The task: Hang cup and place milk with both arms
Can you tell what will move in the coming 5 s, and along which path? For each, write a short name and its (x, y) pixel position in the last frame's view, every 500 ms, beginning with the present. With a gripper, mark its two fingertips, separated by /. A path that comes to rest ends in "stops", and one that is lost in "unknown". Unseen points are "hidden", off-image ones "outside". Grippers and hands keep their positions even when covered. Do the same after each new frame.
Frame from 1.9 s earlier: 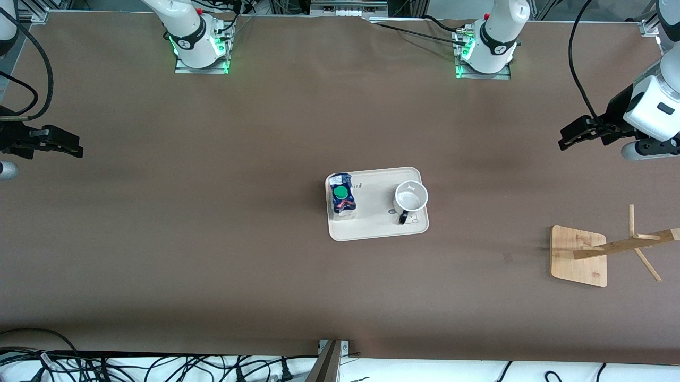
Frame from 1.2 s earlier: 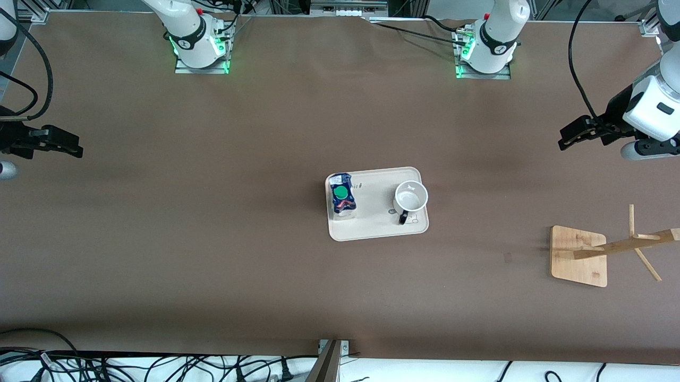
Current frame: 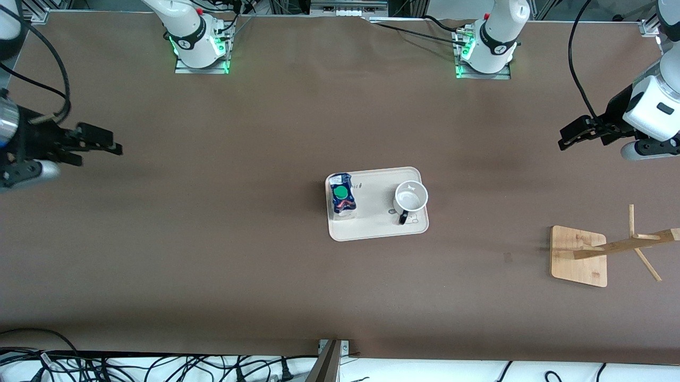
robot's left gripper: (562, 146)/(601, 142) (562, 146)/(601, 142) (562, 146)/(601, 142) (561, 146)/(600, 142) (562, 146)/(601, 142) (562, 146)/(601, 142) (564, 149)/(604, 145) (562, 150)/(601, 146) (559, 153)/(598, 149) (537, 158)/(575, 155) (507, 179)/(544, 177)
robot's right gripper: (81, 161)/(118, 151) (164, 190)/(199, 187) (240, 184)/(274, 186) (287, 173)/(320, 178) (305, 171)/(336, 182) (322, 175)/(352, 186) (334, 171)/(368, 171) (323, 184)/(356, 180) (320, 196)/(352, 190) (323, 195)/(355, 189) (325, 194)/(356, 187)

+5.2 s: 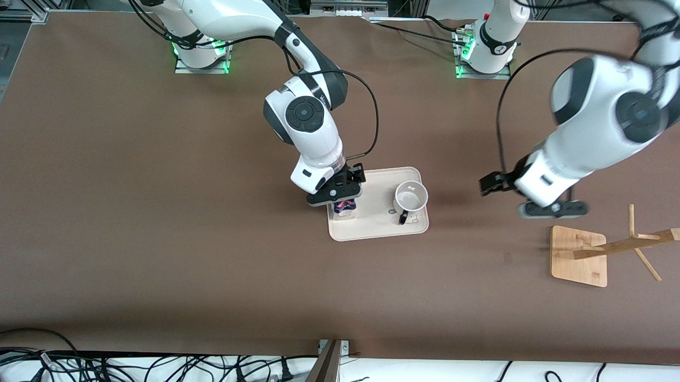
blue and white milk carton: (342, 196) (342, 196) (344, 194) (340, 181) (298, 178) (238, 175) (173, 163) (110, 154) (132, 172) (154, 191) (162, 192)
white smiley mug: (410, 198) (410, 198) (410, 199) (409, 199) (464, 198) (564, 201) (592, 210) (618, 211) (629, 208) (639, 205) (630, 254)
robot's left gripper: (483, 192)/(517, 191) (427, 200)/(457, 203) (413, 199)/(437, 202) (421, 200)/(424, 201) (476, 196)/(478, 196) (588, 197)/(590, 197) (613, 206)/(615, 206) (637, 207)/(640, 207) (644, 205)/(647, 205) (662, 202)/(665, 202) (649, 201)/(672, 203)
robot's right gripper: (327, 194)/(355, 188) (337, 193)/(348, 191) (343, 190)/(354, 189) (336, 169)/(348, 168) (294, 165)/(307, 165) (225, 164)/(239, 164) (156, 158)/(169, 156) (87, 151)/(100, 149) (109, 178)/(119, 177) (137, 192)/(147, 191) (146, 185)/(155, 184)

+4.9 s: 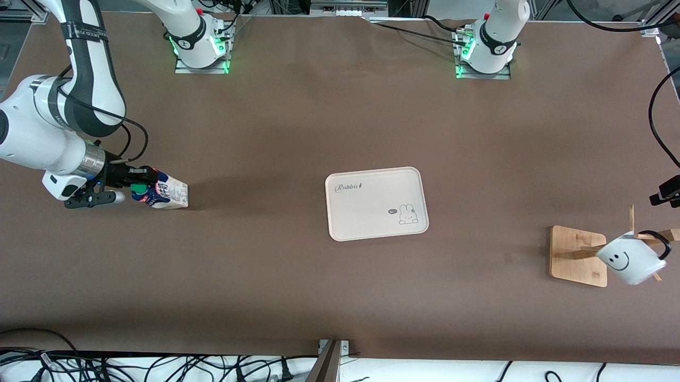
white smiley mug: (632, 259) (620, 235) (620, 236) stops
robot's left gripper: (652, 201)/(670, 203) (610, 187)/(649, 192) (564, 162)/(604, 167) (544, 148)/(583, 152) (561, 147)/(603, 149) (569, 151)/(612, 153) (577, 155)/(619, 155) (579, 153)/(622, 154) (571, 150)/(613, 152) stops
robot's right gripper: (145, 186)/(154, 185) (147, 185)/(157, 184) (147, 184)/(157, 184) (141, 183)/(159, 184) (133, 182)/(160, 184) (96, 168)/(127, 168) (47, 154)/(90, 153) (28, 152)/(73, 149) (27, 154)/(73, 149) (17, 155)/(66, 147) (19, 152)/(68, 147)

